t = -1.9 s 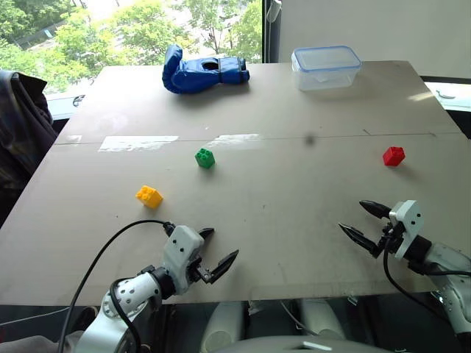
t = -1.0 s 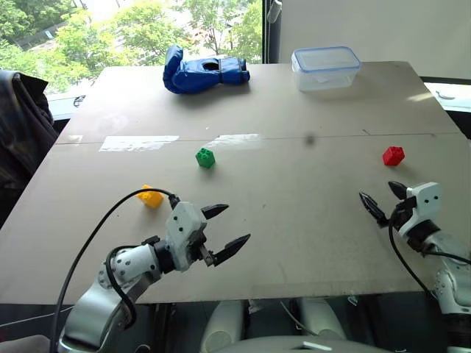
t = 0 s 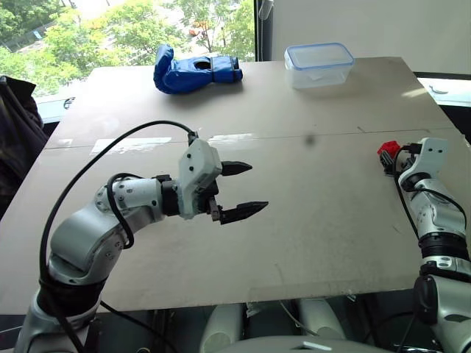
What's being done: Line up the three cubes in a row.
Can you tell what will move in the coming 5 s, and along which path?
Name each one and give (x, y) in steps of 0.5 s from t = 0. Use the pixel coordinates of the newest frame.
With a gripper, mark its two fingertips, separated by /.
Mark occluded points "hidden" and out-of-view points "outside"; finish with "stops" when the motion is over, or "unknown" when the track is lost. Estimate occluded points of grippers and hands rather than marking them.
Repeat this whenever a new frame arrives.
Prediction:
red cube: (389, 152) (389, 149) (358, 161) (352, 204) stops
green cube: hidden hidden (205, 158) (205, 158) (205, 158) (205, 158) (205, 158) (205, 158) (205, 158) (206, 158) (213, 163)
left gripper: (252, 167)/(269, 203) (253, 167)/(269, 203) (240, 187)/(257, 218) (249, 196)/(263, 232) (251, 197)/(263, 234) (253, 197)/(263, 235) (253, 198)/(263, 235) (209, 170)/(236, 187) (193, 160)/(223, 169) (198, 155)/(223, 165) (212, 158)/(228, 166)
right gripper: (380, 151)/(405, 146) (378, 146)/(397, 144) (348, 161)/(364, 153) (341, 200)/(361, 198) (340, 199)/(361, 198) (338, 199)/(361, 198) (337, 200)/(368, 196) (315, 189)/(342, 173) (300, 197)/(323, 174) (294, 201)/(317, 176) (293, 204)/(316, 179)

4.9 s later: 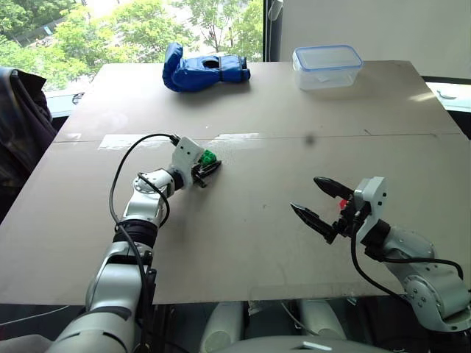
green cube: (207, 159) (240, 179) (271, 193) (296, 206) stops
left gripper: (202, 154)/(222, 161) (249, 174)/(256, 185) (281, 189)/(285, 202) (306, 203)/(308, 218) (306, 199)/(309, 224) (304, 194)/(308, 224) (271, 173)/(283, 199) (181, 167)/(210, 177) (135, 190)/(170, 189) (137, 190)/(171, 189) (145, 184)/(178, 190)
right gripper: (291, 204)/(313, 178) (303, 207)/(325, 183) (331, 225)/(353, 200) (354, 240)/(377, 214) (353, 239)/(375, 213) (350, 238)/(373, 212) (340, 232)/(360, 203) (316, 218)/(332, 183) (303, 210)/(314, 174) stops

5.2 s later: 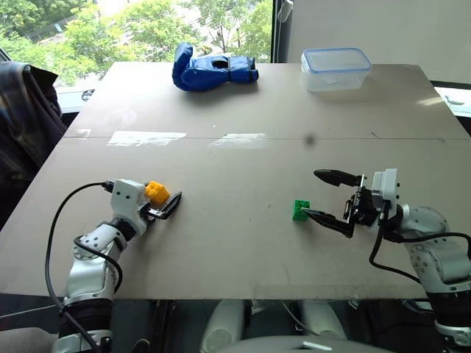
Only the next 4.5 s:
yellow cube: (157, 193) (163, 196) (230, 194) (242, 200) (255, 206) (261, 211) stops
left gripper: (148, 182)/(181, 192) (158, 191)/(180, 193) (233, 187)/(245, 201) (248, 194)/(256, 209) (264, 202)/(267, 217) (272, 208)/(273, 222) (270, 207)/(273, 221) (269, 204)/(272, 221) (267, 196)/(272, 226) (259, 190)/(266, 219)
right gripper: (302, 209)/(313, 172) (302, 213)/(313, 175) (312, 223)/(323, 186) (315, 225)/(327, 189) (319, 228)/(332, 192) stops

